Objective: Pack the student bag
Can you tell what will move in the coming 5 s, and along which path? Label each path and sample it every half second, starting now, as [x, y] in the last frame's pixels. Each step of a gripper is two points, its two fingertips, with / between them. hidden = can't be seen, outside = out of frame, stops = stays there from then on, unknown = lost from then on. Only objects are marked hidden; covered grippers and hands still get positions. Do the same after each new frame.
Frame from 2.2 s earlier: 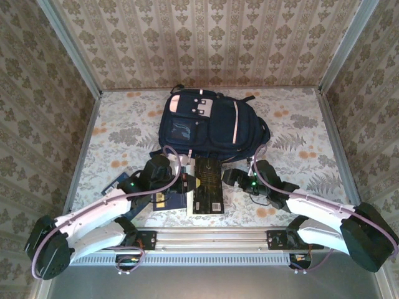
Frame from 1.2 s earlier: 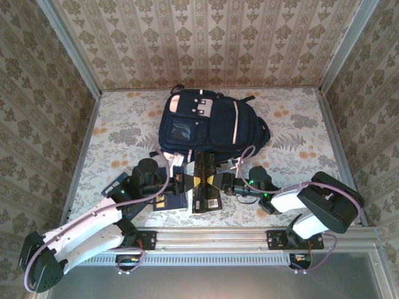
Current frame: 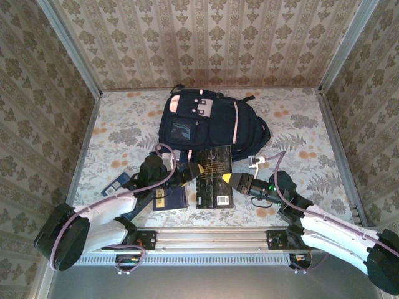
black paperback book: [214, 178] [216, 173] [220, 172] [218, 168] [205, 158] [197, 147] [200, 142] [236, 137] [272, 135] [280, 141] [288, 147]
robot's left gripper: [193, 177]/[203, 170] [207, 170]/[210, 163] [210, 166]/[211, 164] [208, 168]/[208, 168] [185, 153]/[186, 152] [184, 149]/[184, 148] [187, 147]/[187, 146] [187, 144]/[193, 136] [229, 113]/[241, 110] [237, 119]/[246, 117] [234, 123]/[242, 121]
robot's right gripper: [223, 176]/[224, 177] [226, 173]/[226, 173] [236, 170]/[236, 171] [230, 171]/[237, 174] [238, 162]/[242, 169] [223, 156]/[229, 165] [213, 151]/[215, 156] [244, 143]/[245, 145] [285, 150]/[287, 151] [291, 158]/[293, 160] [292, 158]/[294, 160]

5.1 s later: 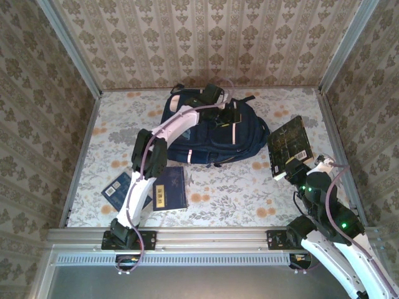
navy backpack: [211, 126] [211, 126] [211, 126] [211, 126] [213, 131] stops
black paperback book: [290, 148] [288, 148] [285, 147] [284, 149] [251, 148] hidden hidden hidden hidden hidden hidden
robot's left gripper: [230, 123]/[239, 121] [234, 117]/[243, 115] [242, 121]/[242, 121] [235, 114]/[235, 114] [222, 102]/[222, 102] [222, 104]/[222, 103] [221, 101]/[221, 101] [217, 99]/[218, 99] [210, 94]/[210, 94] [224, 103]/[229, 101] [190, 111]/[203, 109]
robot's right gripper: [292, 158]/[294, 160] [289, 158]/[292, 160] [288, 157]/[290, 159] [286, 158]/[288, 160] [261, 153]/[263, 154] [253, 142]/[254, 143] [240, 135]/[242, 137] [211, 123]/[222, 132] [237, 126]/[253, 134] [264, 147]/[281, 155] [250, 158]/[268, 162]

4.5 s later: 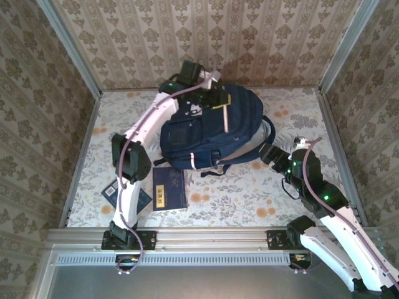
indigo book with yellow label: [170, 189] [170, 189] [170, 189] [170, 189] [170, 188] [170, 187] [170, 186] [172, 182] [174, 179] [183, 176] [193, 175]
robot's left gripper: [225, 104]/[230, 102] [189, 111]/[202, 109] [150, 176]/[165, 166] [147, 180]/[161, 171] [152, 182]/[163, 175] [160, 174]/[164, 170] [162, 174]/[163, 173] [157, 170]/[158, 168] [163, 165]/[164, 164] [160, 170]/[167, 161] [179, 170]/[186, 164]
robot's right gripper: [265, 147]/[281, 155] [250, 158]/[267, 162] [193, 181]/[212, 178] [176, 188]/[191, 186] [173, 184]/[185, 183] [173, 181]/[183, 182] [172, 180]/[183, 182] [178, 179]/[192, 181] [177, 175]/[184, 179] [187, 174]/[188, 175] [196, 175]/[197, 175]

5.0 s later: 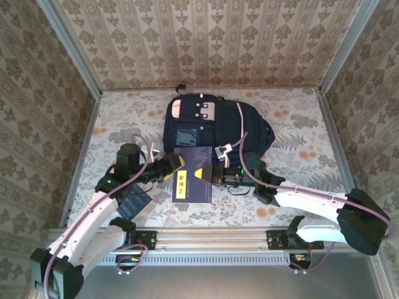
indigo book with yellow label: [193, 175] [199, 172] [197, 163] [198, 155] [225, 148] [279, 138] [288, 149] [287, 151] [285, 153] [265, 147] [246, 141]
robot's left gripper: [176, 170]/[184, 162] [187, 164]/[188, 162] [180, 155]/[180, 155] [182, 154]/[183, 153] [186, 152]/[189, 147] [221, 119]/[233, 117] [236, 122]/[245, 121] [243, 124]/[250, 122] [245, 125]/[246, 125] [227, 108]/[227, 108] [223, 112]/[223, 112]
robot's right gripper: [196, 174]/[196, 174] [203, 170]/[204, 170] [205, 165]/[209, 170] [204, 160]/[207, 165] [226, 154]/[227, 155] [285, 145]/[286, 146] [291, 155]/[292, 156] [289, 156]/[291, 157] [287, 158]/[289, 159] [284, 151]/[285, 152] [253, 139]/[254, 140]

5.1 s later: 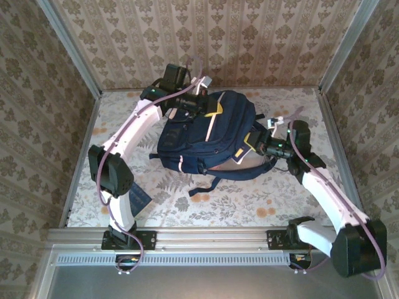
navy backpack: [213, 136] [213, 136] [213, 133] [216, 140] [218, 143] stops
blue book with barcode: [127, 196] [127, 196] [127, 196] [127, 196] [127, 196] [128, 196] [129, 196] [130, 196] [133, 195] [142, 190] [158, 173]
robot's left gripper: [222, 111]/[222, 111] [215, 105]/[215, 105] [214, 104]/[214, 104] [182, 114]/[193, 108] [115, 191]/[130, 172] [114, 215]/[124, 194] [117, 209]/[130, 190] [119, 208]/[131, 189] [120, 207]/[132, 188] [126, 197]/[138, 177] [120, 177]/[136, 161]
robot's right gripper: [243, 138]/[244, 140] [212, 128]/[219, 135] [243, 131]/[257, 141] [249, 143]/[264, 149] [174, 173]/[191, 166] [166, 184]/[183, 177] [145, 187]/[161, 181] [146, 193]/[154, 192] [146, 197]/[149, 197] [159, 189]/[159, 189] [169, 178]/[169, 178]

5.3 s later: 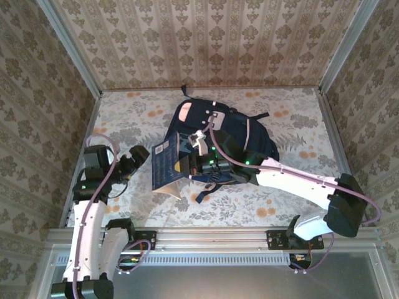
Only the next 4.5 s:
blue book with barcode: [167, 164] [167, 163] [167, 161] [169, 151] [170, 141] [174, 139] [196, 138] [265, 134] [301, 148] [304, 152]
robot's left gripper: [135, 168]/[147, 153] [157, 156]/[158, 145] [156, 149]/[156, 147] [151, 140]/[152, 139] [153, 131]/[153, 129] [156, 132]/[157, 131] [160, 141]/[165, 131] [187, 119]/[202, 116] [244, 138]/[254, 139] [249, 143]/[255, 143]
robot's right gripper: [177, 167]/[177, 167] [177, 164]/[177, 164] [181, 163]/[185, 165] [194, 159]/[206, 166] [172, 154]/[178, 165] [181, 144]/[183, 149] [197, 142]/[198, 143] [267, 142]/[268, 143] [303, 159]/[305, 161] [303, 161]/[305, 162]

